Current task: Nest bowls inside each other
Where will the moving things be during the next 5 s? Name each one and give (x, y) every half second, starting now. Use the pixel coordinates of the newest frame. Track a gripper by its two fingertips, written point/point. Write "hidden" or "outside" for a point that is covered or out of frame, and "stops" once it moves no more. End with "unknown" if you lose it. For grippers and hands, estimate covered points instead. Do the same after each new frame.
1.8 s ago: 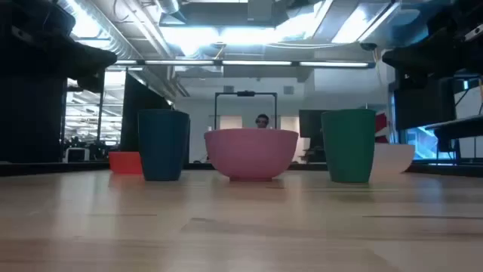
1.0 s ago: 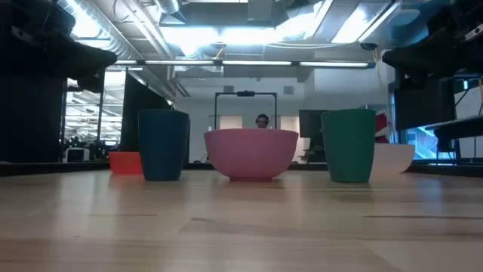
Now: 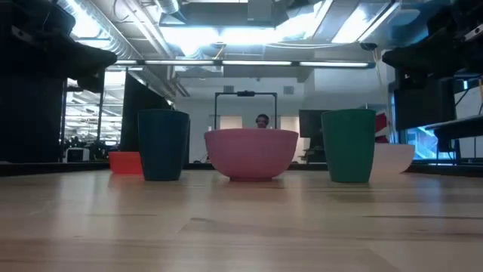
robot's left gripper: (114, 59)/(114, 59) (114, 59)/(114, 59) (114, 59)/(114, 59) (115, 56)/(115, 56) (141, 24)/(141, 24) (237, 56)/(240, 51) (251, 114)/(255, 111) (243, 130)/(245, 129) (243, 154)/(245, 154) (244, 153)/(245, 153) (233, 152)/(233, 152)
robot's right gripper: (387, 43)/(387, 43) (387, 43)/(387, 43) (387, 43)/(387, 43) (387, 43)/(387, 43) (386, 45)/(386, 45) (384, 49)/(384, 49) (384, 49)/(384, 49) (384, 49)/(384, 49) (384, 50)/(384, 50) stops

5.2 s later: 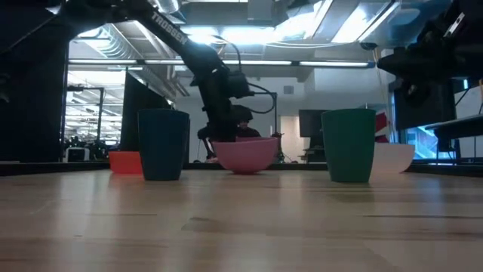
large pale pink notched bowl: hidden hidden hidden hidden hidden hidden (8, 104) (66, 112) (163, 125) (260, 138) (256, 140)
robot's left gripper: (234, 157)/(234, 157) (240, 149)/(243, 148) (248, 88)/(252, 85) outside outside outside outside (122, 105)/(122, 105) (230, 124)/(230, 124) (249, 140)/(249, 140) (242, 144)/(243, 143)
robot's right gripper: (381, 51)/(381, 51) (378, 63)/(376, 68) (374, 38)/(373, 46) (335, 68)/(337, 70) (295, 53)/(296, 55) (293, 50)/(295, 53) (294, 50)/(295, 53) (304, 58)/(305, 61) stops

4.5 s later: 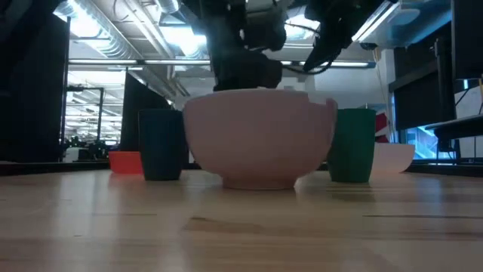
off-white bowl: (384, 158) (384, 158) (384, 158) (384, 158) (384, 158) (384, 158) (384, 158) (342, 119) (266, 45) (252, 74) (257, 114)
robot's left gripper: (249, 140)/(249, 140) (242, 144)/(243, 143) (242, 124)/(244, 121) (225, 40)/(226, 34) outside outside stops
robot's right gripper: (306, 55)/(305, 58) (306, 55)/(305, 58) (304, 54)/(303, 57) (346, 96)/(349, 95) (367, 116)/(370, 116) (367, 136)/(370, 135) (368, 150)/(369, 149) (332, 104)/(332, 104) outside (252, 50)/(252, 50) (257, 90)/(257, 90)

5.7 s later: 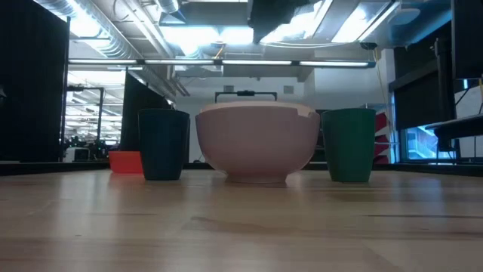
bright pink bowl: hidden hidden hidden hidden hidden (269, 53) (268, 79) (261, 122) (258, 131) stops
robot's left gripper: outside (151, 16)/(150, 9) (157, 25)/(156, 18) (162, 23)/(161, 16) (163, 23)/(161, 16) (162, 23)/(160, 16) (159, 22)/(158, 15) (160, 22)/(158, 15) (158, 20)/(156, 14) (159, 15)/(156, 8) (160, 15)/(158, 7)
robot's right gripper: (244, 27)/(248, 42) (253, 60)/(263, 66) (272, 104)/(283, 108) (268, 136)/(280, 139) (264, 127)/(264, 127) (266, 70)/(266, 70) (265, 75)/(265, 75) (263, 101)/(264, 103) outside/(328, 18) outside outside

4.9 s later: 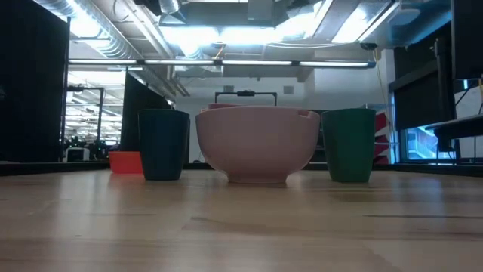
bright pink bowl: (258, 131) (258, 131) (258, 131) (257, 122) (257, 117) (258, 123) (258, 131) stops
green bowl: hidden hidden hidden (250, 73) (258, 75) (264, 85) (259, 118) stops
small red bowl: (131, 162) (131, 162) (131, 162) (131, 162) (131, 162) (131, 162) (131, 162) (131, 162) (131, 162) (131, 162) (156, 119)
robot's left gripper: (160, 15)/(158, 7) (161, 15)/(158, 7) (160, 15)/(158, 7) (161, 15)/(159, 7) (161, 15)/(159, 7) (165, 13)/(163, 5) (163, 23)/(161, 17) (136, 104)/(139, 103) (148, 132)/(148, 132) (143, 156)/(144, 156) (161, 135)/(161, 135)
robot's right gripper: outside outside (306, 33)/(306, 33) (254, 78)/(254, 78) (265, 65)/(265, 65) (267, 88)/(267, 89) (264, 21)/(266, 38) outside outside outside outside

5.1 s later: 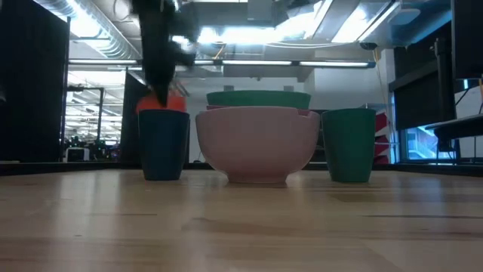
small red bowl: (162, 110) (234, 36) hidden hidden hidden hidden hidden hidden hidden hidden hidden
green cup: (349, 145) (349, 145) (349, 145) (349, 145) (349, 145) (349, 145) (336, 85) (301, 18) (196, 27) (183, 70) (180, 88)
robot's left gripper: (175, 113)/(175, 113) (230, 23)/(230, 23) (244, 80)/(243, 79) (240, 76)/(236, 72) outside outside outside outside outside outside outside
robot's right gripper: outside outside outside outside (353, 36)/(346, 47) (344, 90)/(340, 100) (350, 115)/(348, 119) (287, 10)/(287, 10) (196, 31)/(196, 31) (186, 69)/(186, 69) (184, 83)/(184, 83)

